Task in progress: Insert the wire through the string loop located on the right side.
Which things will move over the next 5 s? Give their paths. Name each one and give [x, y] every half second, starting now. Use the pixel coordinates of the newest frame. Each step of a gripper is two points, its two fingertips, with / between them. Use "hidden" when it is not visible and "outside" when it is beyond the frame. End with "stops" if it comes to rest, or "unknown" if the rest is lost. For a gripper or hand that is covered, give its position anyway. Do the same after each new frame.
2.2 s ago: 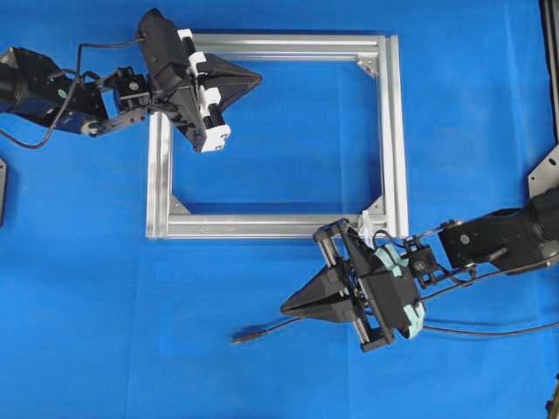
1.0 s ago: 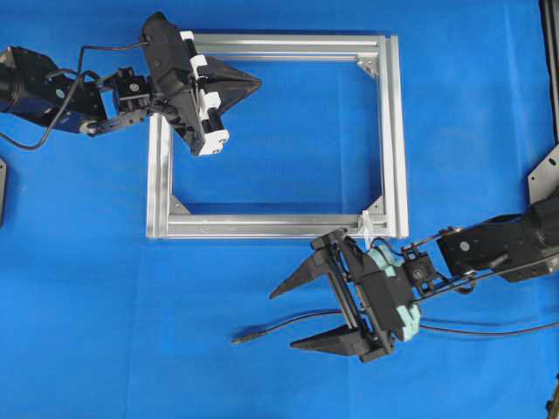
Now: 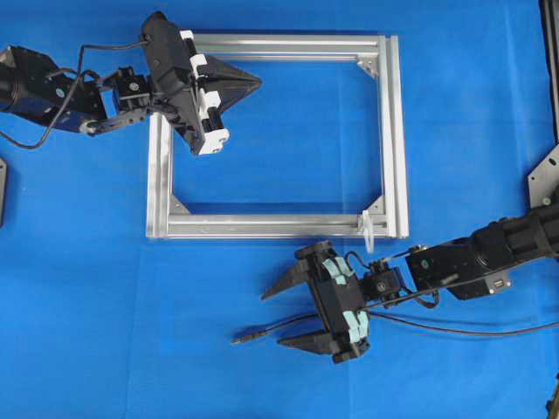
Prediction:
black wire with plug: [395, 319] [393, 318] [392, 316] [390, 316] [390, 316] [390, 316] [393, 313] [399, 309] [439, 279] [466, 257] [472, 243]
robot's right gripper: [277, 345]/[265, 301] [270, 323]/[270, 321] [270, 323]/[269, 321] [265, 326]/[265, 323] [266, 326]/[265, 323] [266, 326]/[265, 323] [266, 326]/[265, 323] [285, 319]/[284, 316] [370, 290]/[369, 287] [433, 265]/[432, 263] [434, 246]/[433, 243]

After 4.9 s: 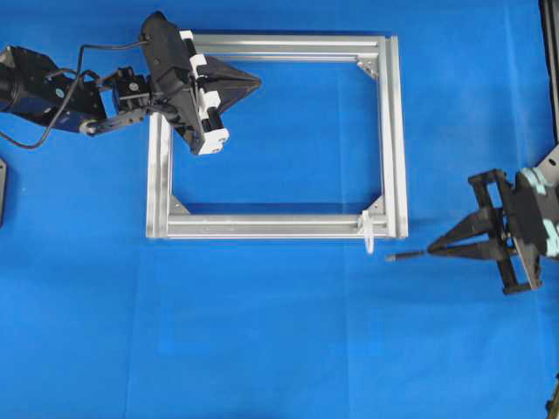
black wire with plug: [472, 248] [472, 224] [471, 224] [471, 224] [471, 224] [471, 224] [468, 225] [459, 227] [450, 230] [445, 231] [445, 231]
robot's left gripper: [257, 81]/[258, 85] [257, 82]/[258, 85] [257, 82]/[258, 85] [257, 82]/[258, 85] [257, 82]/[258, 85] [257, 82]/[258, 85] [257, 82]/[258, 85] [258, 82]/[259, 86] [259, 85]/[260, 89] [268, 126]/[269, 130] [270, 216]/[270, 220]
robot's right gripper: [435, 253]/[434, 250] [431, 230]/[430, 227] [431, 229]/[430, 227] [430, 229]/[430, 226] [431, 229]/[430, 227] [430, 229]/[430, 227] [426, 229]/[426, 227] [392, 229]/[392, 227] [376, 229]/[375, 226] stops

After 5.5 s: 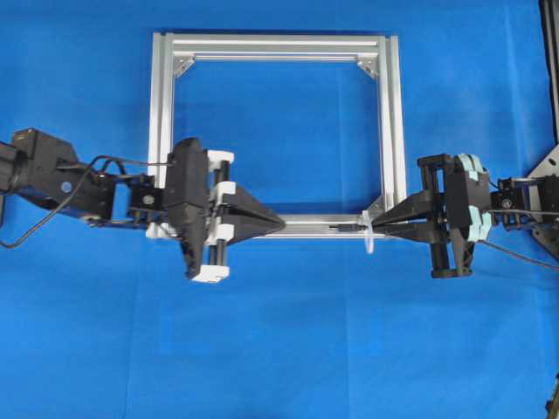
black wire with plug: [445, 231] [445, 231] [445, 231] [445, 231] [445, 231] [445, 231] [445, 231] [445, 231] [444, 231] [434, 232] [393, 241]
robot's left gripper: [281, 225]/[281, 229] [343, 220]/[343, 224] [349, 218]/[350, 231] [350, 195]/[352, 254] [346, 206]/[348, 260] [348, 206]/[350, 260] [347, 218]/[348, 246] [348, 226]/[348, 234] [348, 226]/[348, 234] [330, 225]/[330, 233] [241, 216]/[241, 224]
robot's right gripper: [376, 228]/[375, 226] [375, 228]/[375, 226] [374, 228]/[374, 226] [374, 228]/[374, 226] [374, 229]/[374, 227] [375, 229]/[374, 227] [375, 229]/[375, 227] [375, 229]/[375, 227] [378, 258]/[375, 200] stops

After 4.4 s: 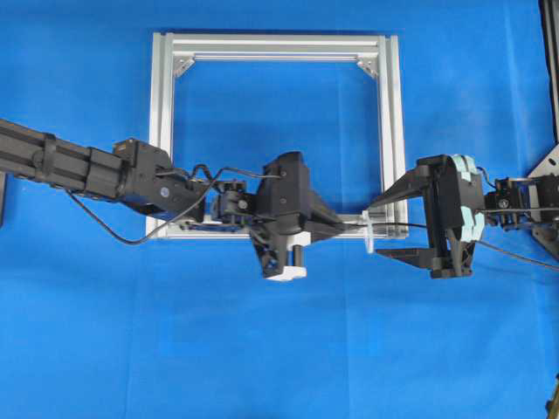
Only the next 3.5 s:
black wire with plug: [441, 230] [400, 240] [362, 243] [358, 241] [354, 239] [363, 233] stops
robot's left gripper: [339, 226]/[339, 234] [261, 217]/[261, 226] [178, 213]/[177, 221] [157, 209]/[157, 218] [158, 210]/[157, 221] [161, 192]/[157, 239] [178, 189]/[173, 239] [175, 186]/[170, 237]
robot's right gripper: [378, 258]/[375, 200] [378, 258]/[375, 201] [376, 259]/[372, 201] [376, 260]/[373, 202] [376, 260]/[373, 202] [374, 260]/[370, 202] [389, 256]/[382, 192] [397, 252]/[390, 188]

